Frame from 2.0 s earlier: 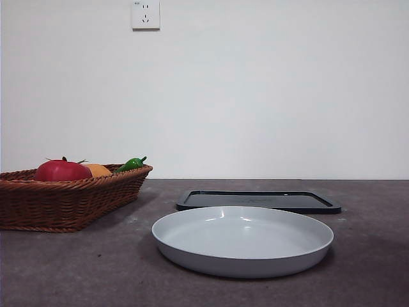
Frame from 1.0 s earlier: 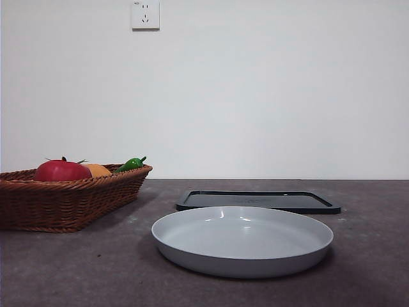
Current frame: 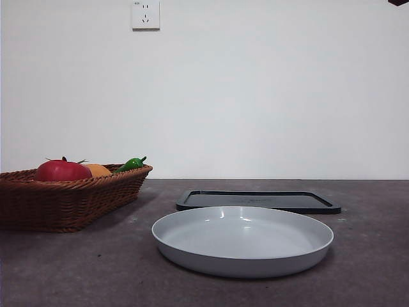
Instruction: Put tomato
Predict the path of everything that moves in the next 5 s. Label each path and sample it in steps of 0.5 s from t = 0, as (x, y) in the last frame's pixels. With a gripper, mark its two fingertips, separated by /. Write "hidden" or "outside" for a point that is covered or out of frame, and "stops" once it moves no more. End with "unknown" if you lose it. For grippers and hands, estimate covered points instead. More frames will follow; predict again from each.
red tomato: (63, 185) (63, 185) (63, 185) (63, 185) (61, 173) (96, 119) (192, 101) (227, 189) (235, 210) stops
left gripper: outside outside (72, 109)/(23, 121) (82, 147)/(34, 152) (88, 173)/(45, 172) (119, 118)/(79, 126) (215, 93)/(175, 110) (253, 187)/(211, 190) (262, 212)/(218, 212) (265, 158)/(212, 167) (178, 79)/(139, 100)
right gripper: (383, 0)/(393, 3) (372, 0)/(401, 26) (371, 0)/(400, 26) (371, 0)/(400, 26) (371, 0)/(400, 26) (371, 0)/(400, 26) (371, 0)/(400, 26) (371, 0)/(400, 26) (371, 0)/(400, 26) (372, 0)/(401, 27) (367, 0)/(396, 34)

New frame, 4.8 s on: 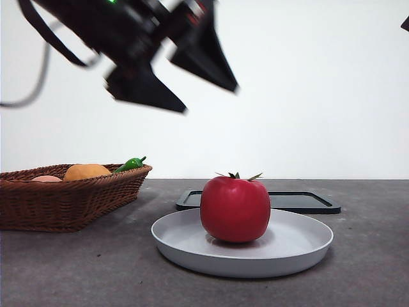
red tomato: (235, 210) (235, 210) (235, 210) (235, 210) (235, 210) (237, 210) (241, 147) (246, 136) (250, 171) (250, 182) (250, 183)
left gripper: (236, 90)/(185, 111) (108, 66)/(82, 87) (6, 48)/(0, 69) stops
right gripper: (372, 0)/(401, 27) (360, 1)/(390, 42) (332, 13)/(364, 63) (249, 80)/(290, 112) (206, 180)/(254, 186) (206, 211)/(258, 207) (216, 151)/(261, 147) (225, 139)/(264, 136) (231, 177)/(267, 171) (231, 185)/(268, 182) (227, 185)/(270, 182)

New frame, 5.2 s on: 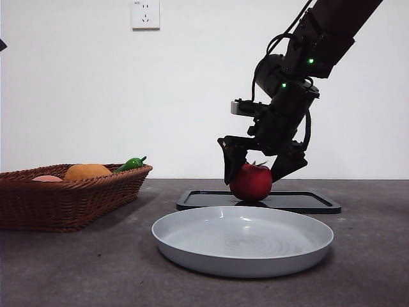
left gripper: (6, 47)/(0, 68) (6, 47)/(0, 68) (6, 47)/(0, 68) (6, 47)/(0, 68) (6, 47)/(0, 68) (9, 35)/(0, 52) (15, 15)/(8, 25) (19, 6)/(13, 12) outside outside outside
right gripper: (226, 184)/(271, 182) (235, 139)/(277, 142) (264, 55)/(308, 63) (323, 17)/(364, 19) outside outside outside outside outside outside outside

